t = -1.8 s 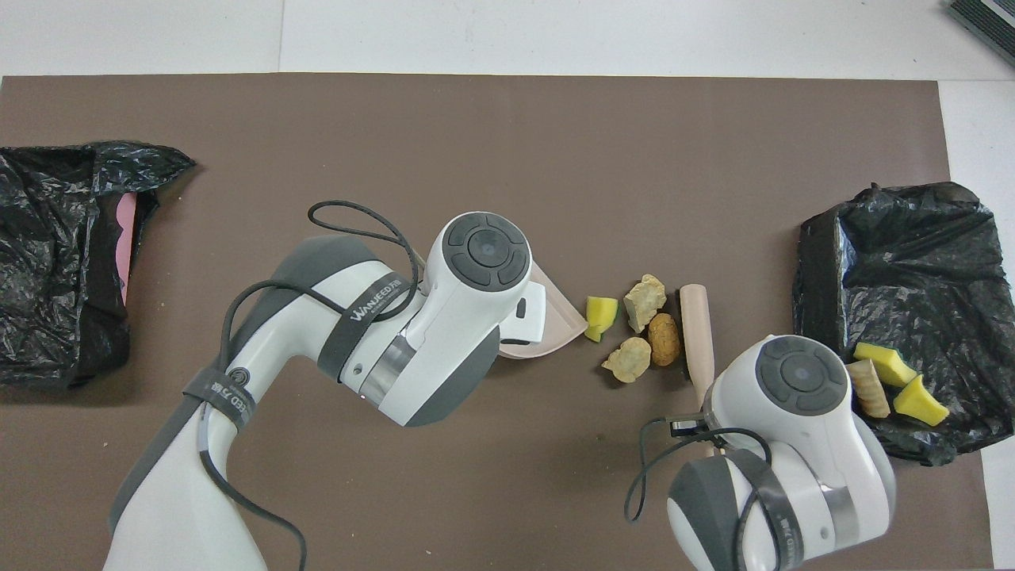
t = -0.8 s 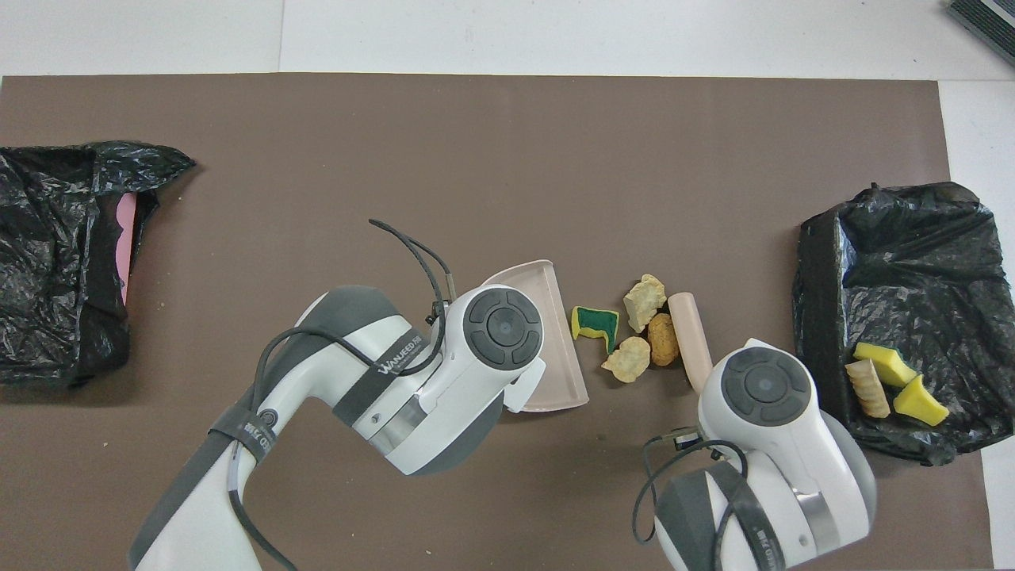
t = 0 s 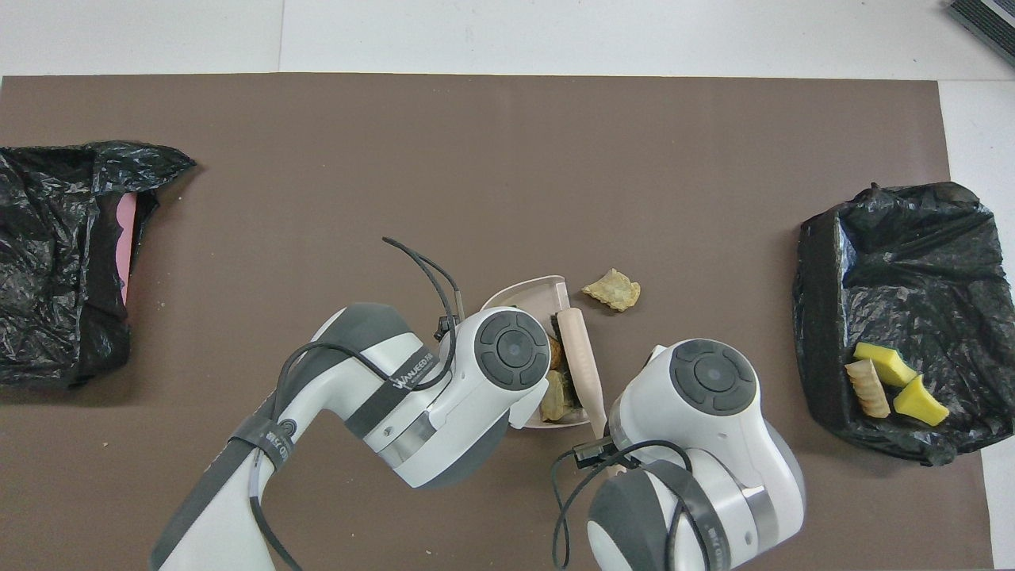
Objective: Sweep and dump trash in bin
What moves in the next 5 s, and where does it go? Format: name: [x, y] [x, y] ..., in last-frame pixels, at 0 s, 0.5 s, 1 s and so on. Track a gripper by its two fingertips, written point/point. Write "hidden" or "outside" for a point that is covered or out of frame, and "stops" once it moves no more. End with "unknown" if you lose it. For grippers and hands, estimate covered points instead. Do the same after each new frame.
beige dustpan: [522, 358] [523, 354] [522, 349] [522, 347] [522, 347] [520, 336] [519, 336] [501, 325] [375, 281] [203, 263] [45, 269]
beige hand brush: [593, 401] [675, 341] [663, 331] [605, 359] [590, 371] [613, 371] [629, 371] [652, 394] [611, 437] [564, 469] [550, 478]
yellow and green sponge piece: hidden [511, 324] [502, 319] [496, 315] [495, 314] [496, 306] [498, 305] [483, 297] [359, 258] [189, 243] [24, 247]
pale ridged food piece: [612, 290] [611, 292] [597, 296] [555, 313] [543, 320] [555, 322] [561, 325] [545, 316] [428, 277] [260, 258] [95, 257]
brown nugget: [552, 351] [549, 342] [544, 333] [527, 329] [522, 328] [528, 325] [530, 327] [514, 317] [394, 277] [223, 264] [56, 265]
pale yellow food piece: [555, 395] [567, 387] [568, 378] [557, 378] [552, 379] [549, 371] [546, 373] [525, 364] [405, 330] [239, 317] [81, 319]
robot's left gripper: [449, 379]/[446, 358] [451, 381]/[446, 360] [452, 381]/[445, 361] [452, 381]/[445, 362] [452, 381]/[445, 362] [450, 371]/[443, 352] [447, 364]/[442, 344] [430, 348]/[426, 328] [292, 302]/[289, 279] [99, 298]/[95, 273] outside
robot's right gripper: [618, 454]/[601, 459] [705, 396]/[687, 402] [702, 357]/[686, 364] [623, 406]/[608, 411] [613, 422]/[597, 426] [644, 419]/[628, 426] [657, 429]/[638, 434] [673, 461]/[651, 462] [614, 501]/[594, 501] [578, 524]/[559, 525] [561, 532]/[543, 532]

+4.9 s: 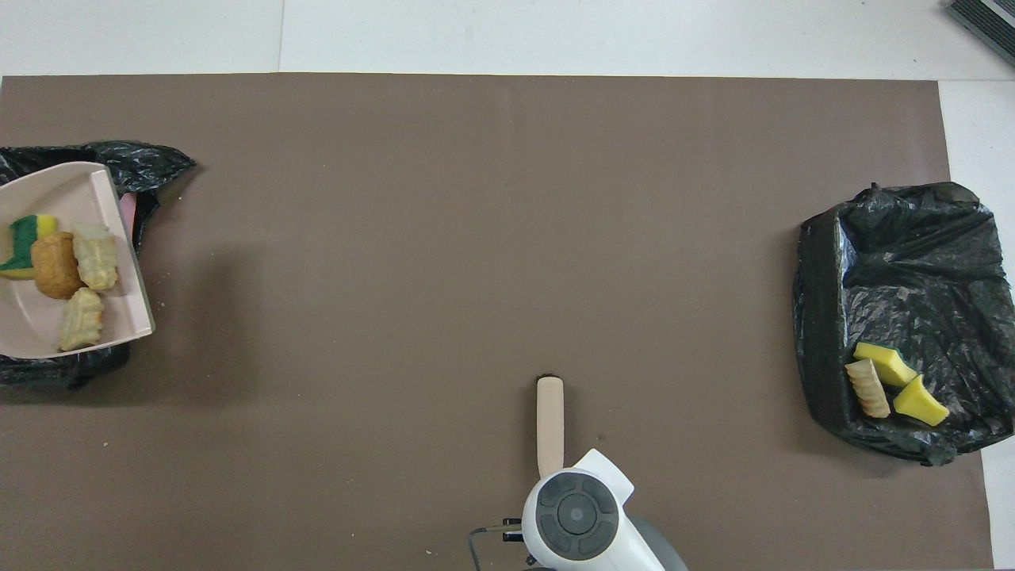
beige dustpan: [51, 263] [3, 311] hidden hidden hidden hidden [3, 301] [105, 283] [263, 267] [407, 256] [468, 232]
pale ridged food piece: [95, 257] hidden [30, 276] [30, 276] [30, 276] [30, 276] [30, 276] hidden hidden [30, 276] [30, 276]
brown nugget: [56, 265] hidden hidden [8, 312] [49, 344] stops
pale yellow food piece: [81, 319] hidden hidden hidden [19, 335] [24, 336] [24, 336] hidden hidden [24, 336] [24, 336]
robot's left gripper: outside outside outside outside outside outside outside outside [205, 335]/[183, 320] [393, 323]/[369, 318] [480, 288]/[457, 287]
robot's right gripper: [562, 531]/[545, 531] [574, 531]/[529, 532] [598, 453]/[535, 449] [620, 398]/[554, 393] [658, 360]/[588, 356] [841, 284]/[762, 276] outside/[925, 260] outside/[944, 277] outside/[932, 287] outside/[927, 296] outside/[928, 297]

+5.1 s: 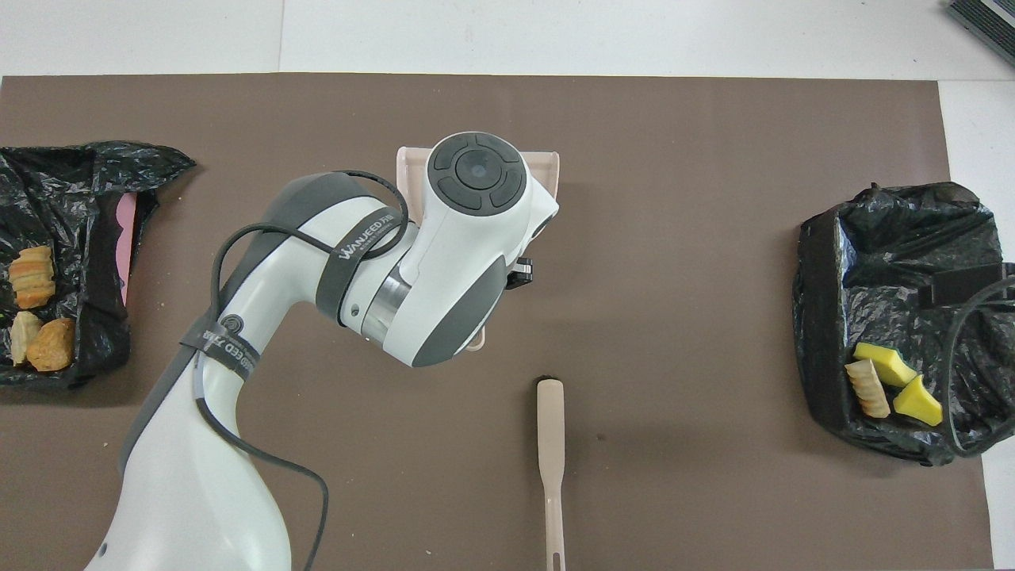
beige dustpan: [477, 227] [507, 228] [526, 239] [532, 244] stops
robot's left gripper: [488, 283]/[465, 282] [518, 279]/[497, 279] [541, 295]/[520, 294] [542, 297]/[522, 296] [549, 298]/[516, 296] [544, 291]/[479, 289] [429, 295]/[350, 287] [264, 283]/[175, 273] [128, 322]/[27, 309] [67, 319]/outside [52, 313]/outside

